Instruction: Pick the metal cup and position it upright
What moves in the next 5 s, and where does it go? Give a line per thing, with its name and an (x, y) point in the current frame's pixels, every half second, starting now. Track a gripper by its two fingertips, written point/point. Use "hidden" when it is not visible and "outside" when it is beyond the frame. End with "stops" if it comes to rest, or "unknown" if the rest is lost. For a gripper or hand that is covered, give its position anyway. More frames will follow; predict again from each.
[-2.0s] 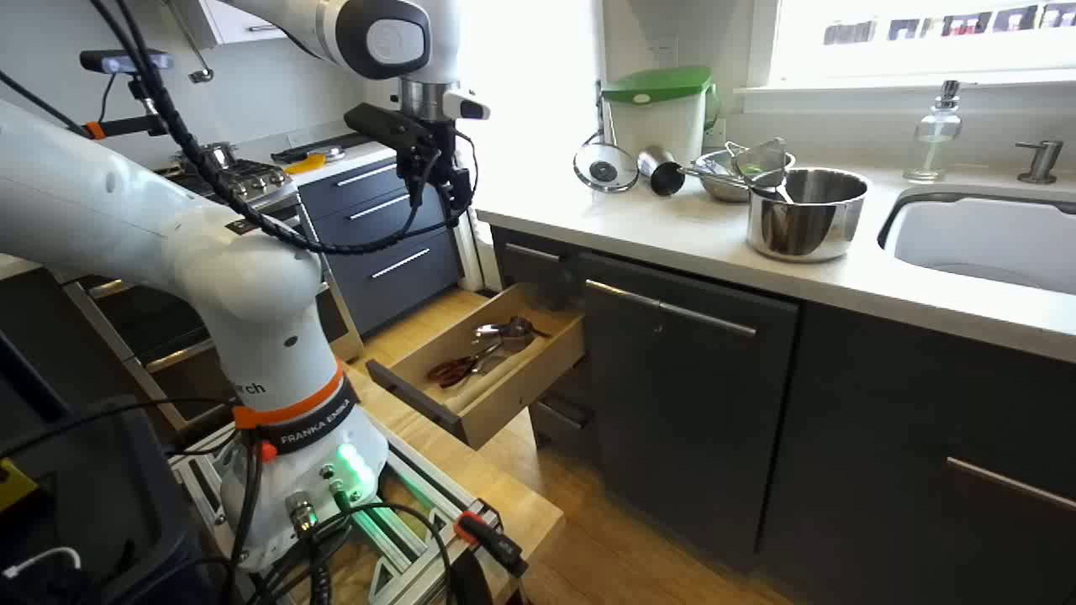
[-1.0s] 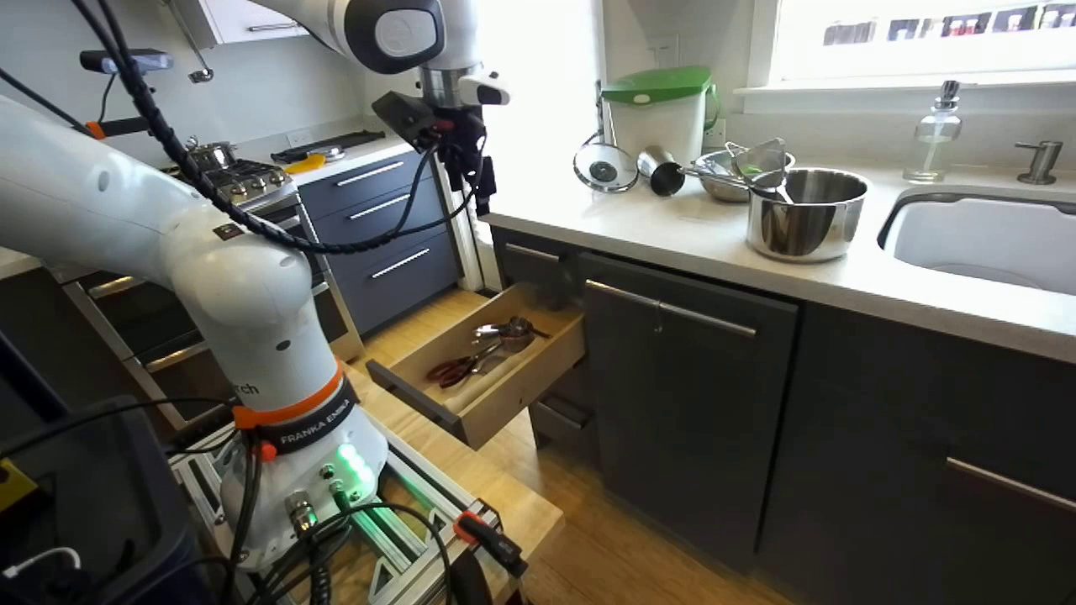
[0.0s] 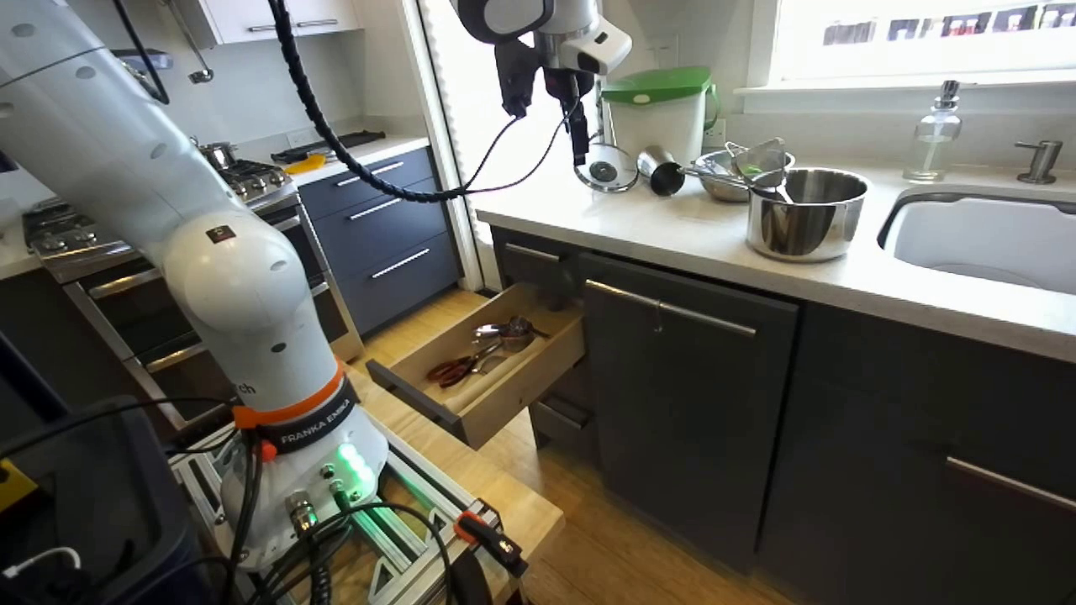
metal cup: (661, 170) (661, 170) (661, 170) (661, 170) (661, 170) (661, 170) (661, 170) (660, 158) (659, 146) (659, 135) (659, 125)
gripper: (580, 164)/(570, 131) (580, 162)/(570, 129) (603, 148)/(595, 111) (637, 165)/(628, 131) (653, 174)/(643, 140) (661, 183)/(653, 149) (665, 181)/(660, 154) (663, 153)/(662, 146) (668, 143)/(668, 141) (671, 119)/(670, 117) (657, 107)/(655, 106)

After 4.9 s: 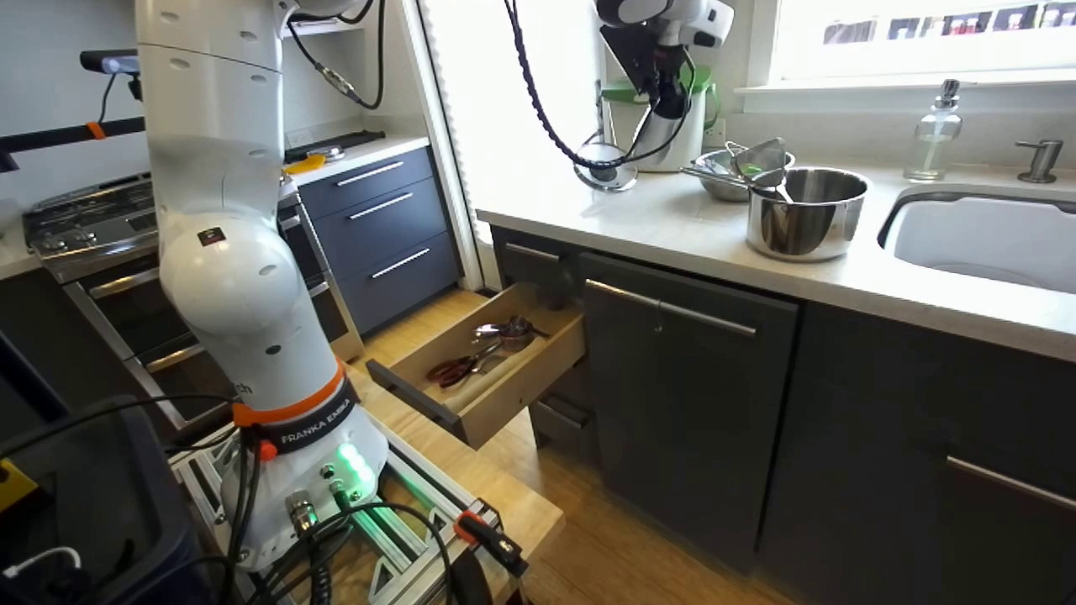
metal cup: (659, 126) (662, 120) (649, 134) (643, 147) (644, 153) (645, 158) stops
gripper: (657, 108)/(656, 106) (656, 104)/(654, 103) (641, 114)/(639, 113) (632, 128)/(630, 128) (637, 139)/(635, 139) (635, 143)/(633, 143) (632, 145)/(630, 145) (635, 148)/(633, 148) (642, 143)/(627, 144) (651, 89)/(614, 92) (596, 31)/(555, 24)

